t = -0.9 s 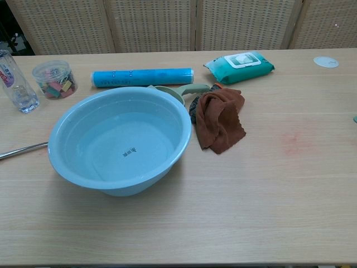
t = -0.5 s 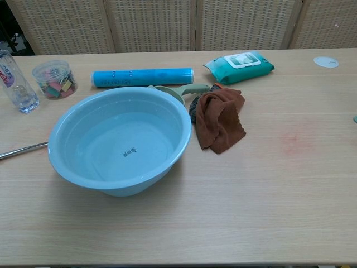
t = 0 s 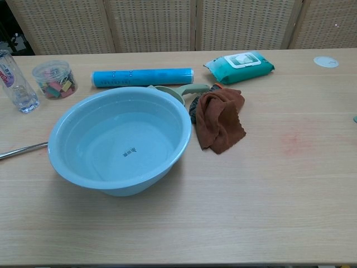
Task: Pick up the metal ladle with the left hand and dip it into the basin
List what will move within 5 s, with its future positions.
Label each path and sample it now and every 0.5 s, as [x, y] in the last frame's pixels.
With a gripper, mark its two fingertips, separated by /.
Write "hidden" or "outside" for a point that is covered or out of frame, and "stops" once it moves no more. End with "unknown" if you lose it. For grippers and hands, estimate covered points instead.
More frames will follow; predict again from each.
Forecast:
metal ladle: [40, 145] [40, 145] [40, 145] [40, 145] [40, 145] [40, 146] [38, 151] [23, 134] hidden hidden [56, 108]

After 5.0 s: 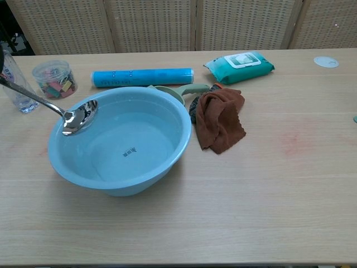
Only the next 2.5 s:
metal ladle: [56, 108] [112, 123] [132, 133] [134, 131] [127, 119] [110, 105]
black two-finger gripper: outside [60, 89]/[69, 85] [87, 99]/[94, 95] [91, 97]/[98, 94] [80, 85]/[87, 81] [60, 64]/[68, 60]

